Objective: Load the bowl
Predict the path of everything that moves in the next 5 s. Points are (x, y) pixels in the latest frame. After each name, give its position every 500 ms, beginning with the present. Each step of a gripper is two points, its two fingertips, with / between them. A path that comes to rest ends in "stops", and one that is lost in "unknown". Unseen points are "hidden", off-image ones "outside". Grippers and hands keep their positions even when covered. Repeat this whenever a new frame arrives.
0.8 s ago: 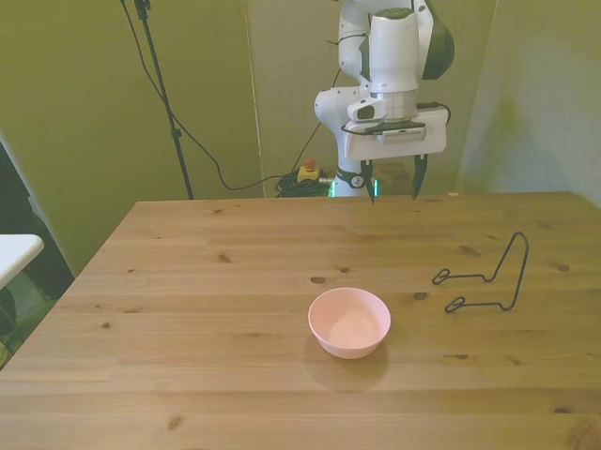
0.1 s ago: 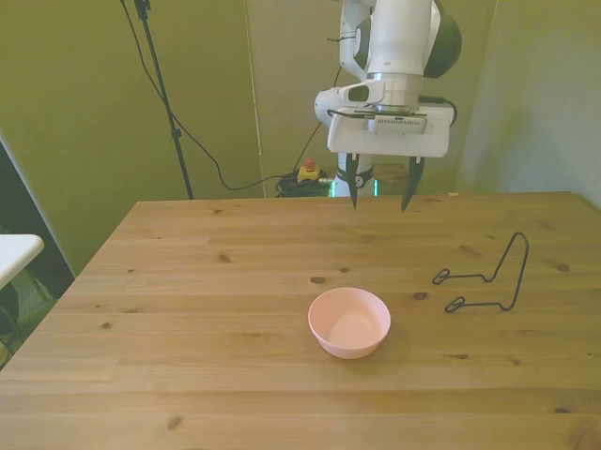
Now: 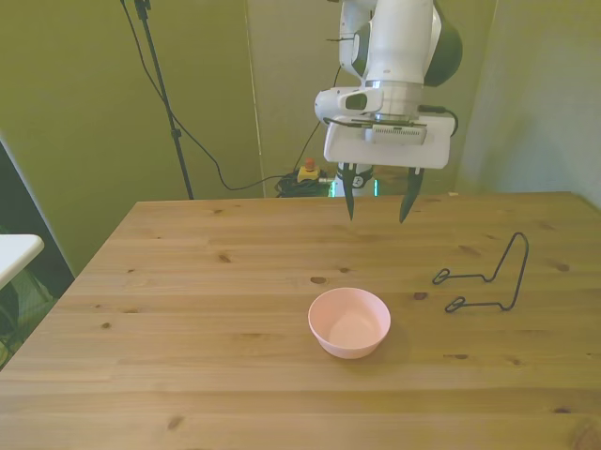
pink plastic bowl: (349, 323) (349, 323) (348, 323) (344, 322) (330, 321) (336, 302) (403, 241) (457, 241) (480, 245) (482, 251) (486, 259)
gripper: (352, 215)/(398, 219) (347, 269)/(397, 275) (347, 308)/(398, 317) (339, 315)/(381, 324) (346, 318)/(370, 323) (360, 317)/(362, 317) (433, 241)/(433, 241) (493, 223)/(493, 223) (500, 219)/(500, 219) (500, 225)/(500, 225) (503, 230)/(503, 230)

